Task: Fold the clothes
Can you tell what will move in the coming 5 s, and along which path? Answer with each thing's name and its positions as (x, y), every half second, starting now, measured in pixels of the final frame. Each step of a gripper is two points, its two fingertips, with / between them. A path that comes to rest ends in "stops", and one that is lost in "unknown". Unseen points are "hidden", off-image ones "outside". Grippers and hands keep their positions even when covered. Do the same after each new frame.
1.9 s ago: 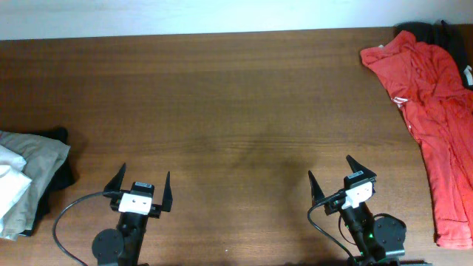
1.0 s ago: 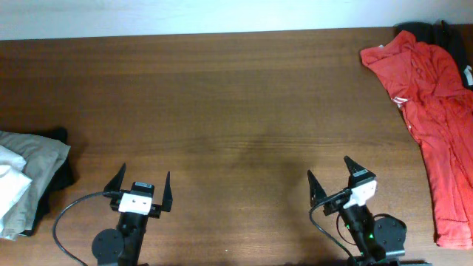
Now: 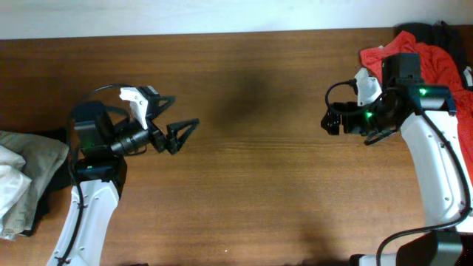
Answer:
red t-shirt: (438, 118) (438, 118) (438, 118) (405, 123) (344, 119) (260, 129) (245, 134) (245, 134) (267, 129) (289, 123) (310, 118)
robot's left gripper: (172, 97)/(195, 118) (194, 104)/(220, 124) (195, 111)/(221, 127) (193, 111)/(219, 126) (193, 110)/(219, 126) (161, 99)/(190, 110) (144, 97)/(174, 104) (145, 99)/(174, 106) (145, 98)/(174, 106) (149, 98)/(177, 106) (150, 71)/(150, 71)
robot's right gripper: (323, 123)/(357, 125) (380, 95)/(411, 107) (410, 102)/(437, 117) (401, 109)/(401, 109) (408, 31)/(408, 31) (234, 77)/(234, 77) (242, 80)/(277, 76) (308, 108)/(338, 116) (300, 110)/(300, 110) (340, 5)/(341, 5) (344, 15)/(345, 15)

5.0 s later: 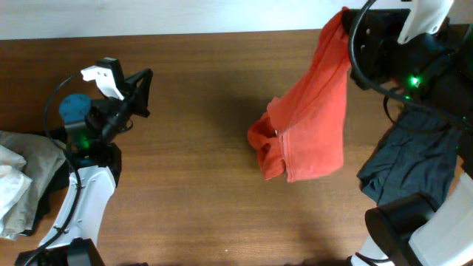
red t-shirt: (310, 118) (241, 133) (239, 134) (300, 137) (300, 137) (300, 137) (283, 111) (262, 93) (236, 105) stops
robot's left gripper: (150, 71)/(150, 71) (166, 84)/(166, 84) (155, 83)/(155, 83) (228, 128)/(229, 128) (237, 155)/(256, 154) (226, 140)/(247, 139) (235, 102)/(235, 102) (111, 26)/(111, 26) (109, 28)/(109, 28) (118, 25)/(118, 25) (127, 24)/(127, 24)
robot's right gripper: (344, 15)/(345, 15) (159, 87)/(159, 87) (360, 40)/(361, 40) (336, 55)/(337, 55) (334, 56)/(334, 56) (334, 60)/(335, 60) (334, 61)/(334, 61) (427, 34)/(428, 35) (362, 49)/(390, 59) (319, 78)/(347, 82) (226, 151)/(246, 143)

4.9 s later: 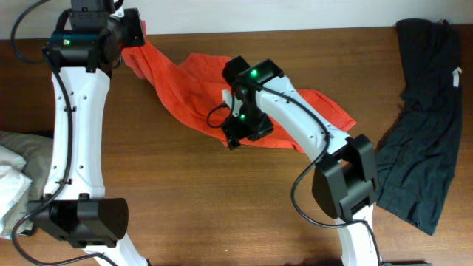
red t-shirt: (236, 105) (236, 105) (236, 104) (236, 102) (243, 89) (250, 70) (236, 58) (228, 31) (222, 24) (224, 71) (229, 87)
robot's left gripper: (126, 22)/(126, 22) (127, 25)/(127, 25) (127, 26)/(127, 26) (128, 28)/(128, 28) (127, 25)/(127, 25) outside outside outside outside (110, 55)/(110, 55) (146, 122)/(146, 122)
robot's right gripper: (234, 148)/(255, 140) (205, 164)/(222, 156) (222, 146)/(240, 142) (223, 144)/(223, 144) (255, 96)/(255, 96) (390, 21)/(390, 21) outside outside (382, 17)/(383, 17) (346, 72)/(346, 73) (335, 125)/(335, 126)

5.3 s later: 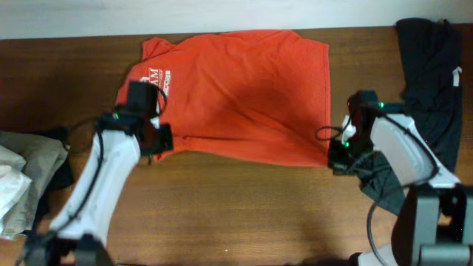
red t-shirt: (233, 96) (234, 107) (235, 119) (234, 126) (233, 127) (233, 127) (233, 127) (233, 127) (233, 127) (233, 127) (232, 123)
robot's left gripper: (157, 142)/(157, 142) (129, 196)/(129, 196) (132, 173)/(132, 173) (134, 140)/(134, 140) (131, 126)/(154, 115) (133, 83)/(147, 79) (144, 79)/(158, 76) (154, 77)/(154, 77) stops
robot's right gripper: (334, 173)/(335, 173) (345, 208)/(346, 208) (345, 179)/(345, 179) (340, 140)/(340, 140) (325, 103)/(356, 116) (316, 90)/(347, 97) (316, 77)/(347, 80) (326, 78)/(337, 79) (326, 76)/(348, 81) (311, 77)/(318, 79) (326, 67)/(326, 67)

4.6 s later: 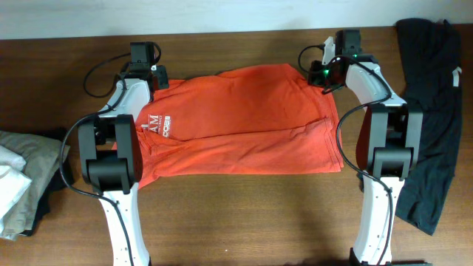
red t-shirt: (233, 127) (232, 122) (230, 118) (229, 113) (229, 121) (230, 128) (232, 133) (228, 138) (223, 141) stops
robot's left gripper: (154, 78)/(154, 78) (154, 78)/(154, 78) (149, 52)/(149, 52) (142, 43)/(142, 43) (146, 65)/(146, 65) (162, 57)/(162, 57) (158, 100)/(158, 100) (134, 117)/(134, 117) (142, 142)/(142, 142) (130, 140)/(130, 140) (110, 136)/(142, 124)
robot's right gripper: (310, 79)/(311, 79) (328, 63)/(328, 63) (327, 69)/(328, 69) (335, 71)/(335, 71) (341, 80)/(341, 80) (343, 85)/(343, 85) (343, 90)/(343, 90) (337, 110)/(337, 110) (327, 139)/(328, 139) (328, 139)/(343, 146) (335, 94)/(364, 107)

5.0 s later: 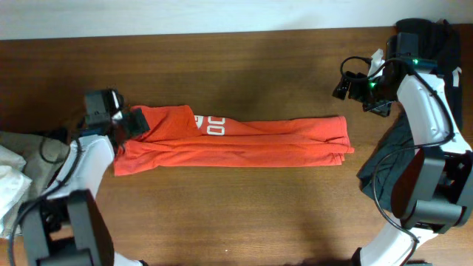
red t-shirt: (223, 141) (223, 141) (223, 141) (223, 141) (235, 139) (247, 138) (234, 139) (222, 139) stops
robot's left gripper: (110, 136)/(142, 124) (101, 122)/(135, 109) (103, 124)/(137, 111) (104, 126)/(137, 113) (105, 124)/(138, 112) (106, 124)/(140, 112) (107, 124)/(140, 112) (108, 125)/(141, 112) (108, 125)/(141, 112) (158, 131)/(182, 126) (144, 148)/(163, 139)
robot's right gripper: (335, 94)/(364, 107) (334, 135)/(356, 151) (343, 131)/(359, 146) (342, 128)/(357, 143) (305, 142)/(305, 142) (352, 116)/(352, 116) (285, 118)/(285, 118) (252, 123)/(253, 123) (223, 123)/(228, 124) (294, 81)/(305, 83) (295, 86)/(305, 87)

